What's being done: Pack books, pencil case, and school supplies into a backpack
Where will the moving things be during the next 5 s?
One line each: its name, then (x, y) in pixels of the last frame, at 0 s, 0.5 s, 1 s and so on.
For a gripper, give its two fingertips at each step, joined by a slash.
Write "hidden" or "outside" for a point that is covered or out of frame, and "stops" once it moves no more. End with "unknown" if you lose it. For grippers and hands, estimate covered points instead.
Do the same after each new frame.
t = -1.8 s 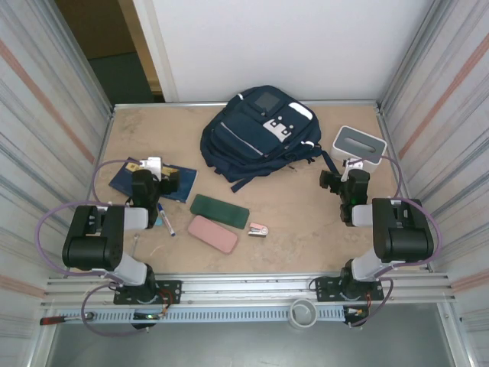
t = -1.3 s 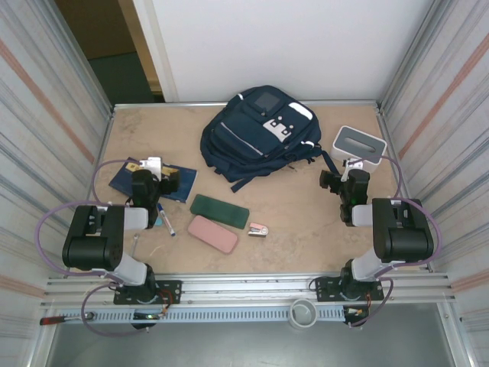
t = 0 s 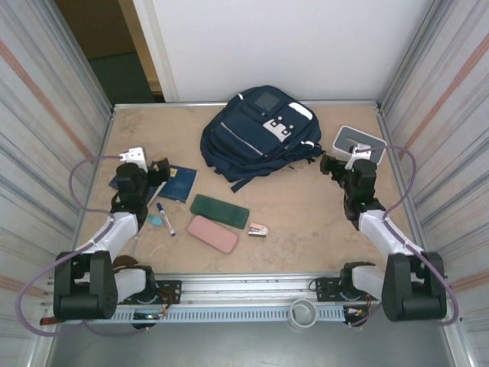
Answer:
navy backpack: (261, 135) (261, 135) (261, 135) (261, 135) (258, 138) (254, 139) (251, 140) (251, 140) (251, 139) (254, 138) (257, 136)
robot's left gripper: (133, 162)/(161, 158) (195, 158)/(218, 153) (209, 169)/(228, 161) (214, 165)/(226, 160) (187, 143)/(202, 134) (198, 157)/(220, 157) (236, 166)/(250, 172) (243, 146)/(254, 150) (248, 142)/(248, 143) (236, 151)/(236, 151) (218, 158)/(218, 158)
robot's right gripper: (355, 165)/(384, 173) (317, 158)/(343, 164) (316, 158)/(331, 167) (317, 159)/(318, 159) (303, 141)/(303, 141) (294, 134)/(295, 134) (293, 128)/(293, 128) (294, 127)/(294, 127) (296, 126)/(297, 126) (301, 135)/(301, 135) (305, 146)/(305, 146)

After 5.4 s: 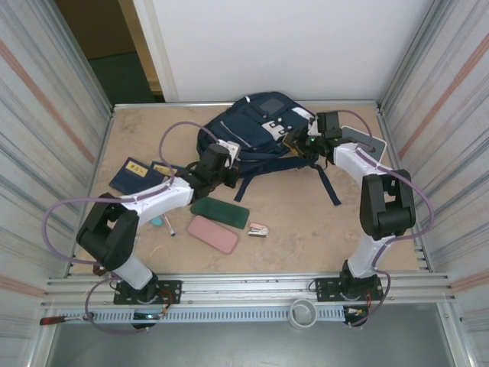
navy backpack: (259, 135) (262, 136) (265, 137) (268, 139) (269, 139) (272, 141) (275, 145) (278, 148) (281, 151) (280, 154) (278, 156)
robot's left gripper: (235, 165)/(236, 165) (250, 175)/(250, 175) (246, 177)/(246, 177) (228, 169)/(229, 169) (229, 169)/(229, 170) (222, 166)/(223, 167) (211, 157)/(212, 157) (223, 165)/(223, 165) (230, 170)/(230, 170) (220, 166)/(221, 166) (215, 157)/(215, 157)
robot's right gripper: (307, 146)/(314, 150) (294, 168)/(310, 178) (300, 167)/(302, 168) (304, 169)/(317, 170) (271, 166)/(286, 156) (281, 168)/(281, 168) (293, 171)/(293, 171) (283, 174)/(293, 166) (266, 179)/(274, 171) (273, 176)/(273, 176) (276, 178)/(276, 177)

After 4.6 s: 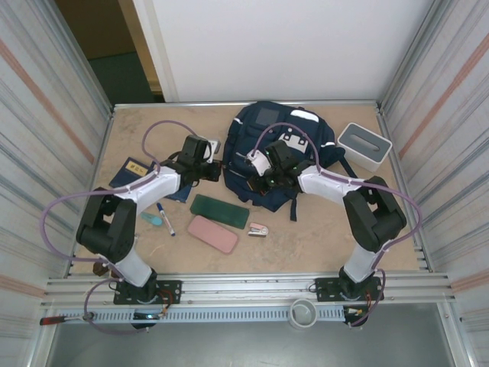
robot's left gripper: (218, 166)/(218, 166) (215, 154)/(215, 154) (219, 144)/(220, 144) (223, 140)/(224, 140) (209, 148)/(222, 148) (201, 155)/(220, 155) (196, 170)/(216, 170) (189, 178)/(210, 177) (188, 184)/(210, 183) (168, 200)/(192, 196) (129, 190)/(149, 176)
robot's right gripper: (274, 177)/(275, 177) (276, 178)/(276, 178) (276, 181)/(276, 180) (277, 182)/(277, 182) (275, 182)/(288, 173) (282, 174)/(299, 159) (286, 165)/(289, 159) (294, 137)/(295, 137) (292, 140)/(295, 137) (286, 168)/(301, 159) (271, 175)/(289, 167)

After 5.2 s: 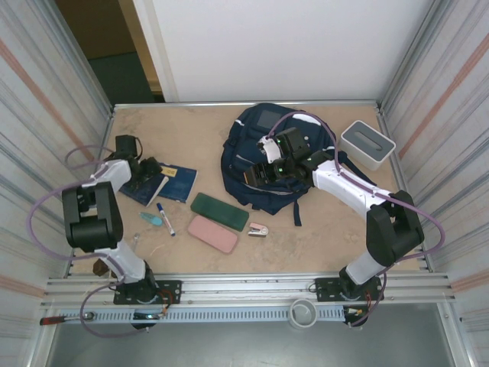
dark navy book with yellow label: (141, 182) (170, 178) (179, 174) (182, 173) (183, 171) (184, 167) (186, 164) (184, 155) (183, 147) (185, 144) (191, 149)
blue book with yellow label: (170, 182) (176, 182) (184, 180) stops
robot's left gripper: (137, 181)/(155, 169) (175, 169)/(192, 166) (171, 161)/(191, 158) (156, 177)/(173, 167) (154, 174)/(170, 164) (160, 165)/(174, 156) (164, 159)/(177, 150) (171, 160)/(180, 153) (178, 155)/(180, 154) (170, 135)/(171, 134) (182, 148)/(183, 147)
robot's right gripper: (270, 174)/(287, 166) (274, 177)/(291, 170) (267, 175)/(284, 169) (233, 160)/(250, 155) (219, 155)/(234, 152) (214, 160)/(227, 156) (219, 155)/(223, 155) (224, 155)/(225, 155) (224, 154)/(230, 154) (268, 143)/(284, 140) (292, 176)/(306, 159)

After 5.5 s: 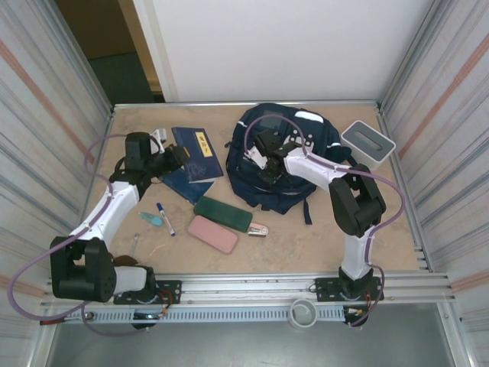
dark navy book with yellow label: (197, 154) (223, 152) (249, 150) (271, 148) (277, 146) (278, 146) (276, 148) hidden hidden hidden hidden
robot's left gripper: (186, 152)/(187, 151) (202, 153)/(203, 152) (243, 158)/(244, 157) (263, 141)/(263, 140) (270, 138)/(271, 137) (262, 149)/(269, 144) (234, 156)/(246, 151) (159, 174)/(175, 163) (160, 189)/(174, 177) (166, 190)/(177, 181) (169, 188)/(178, 181)
robot's right gripper: (294, 170)/(297, 164) (304, 135)/(304, 134) (307, 126)/(307, 126) (303, 127)/(304, 127) (298, 127)/(299, 127) (297, 129)/(297, 129) (300, 133)/(300, 133) (279, 149)/(289, 147) (233, 155)/(247, 149) (218, 161)/(230, 152) (218, 167)/(228, 160)

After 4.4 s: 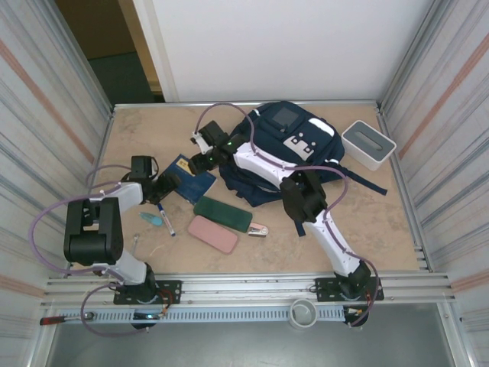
blue book with yellow label: (187, 180) (187, 176) (186, 172) (186, 168) (187, 158) (188, 148) (188, 149) (188, 151) (187, 152) (205, 161) (243, 157)
robot's left gripper: (164, 191)/(176, 182) (169, 188)/(178, 181) (169, 187)/(178, 180) (168, 182)/(179, 171) (171, 168)/(178, 153) (180, 156)/(182, 149) (185, 149)/(185, 148) (179, 151)/(180, 150) (178, 153)/(179, 152) (196, 160)/(197, 159) (234, 154)/(235, 152)
robot's right gripper: (218, 160)/(231, 151) (218, 166)/(229, 159) (222, 162)/(222, 162) (217, 148)/(217, 148) (223, 126)/(223, 126) (225, 131)/(225, 131) (242, 138)/(251, 139) (274, 162)/(288, 151) (279, 155)/(281, 152) (294, 132)/(294, 132) (296, 127)/(296, 127)

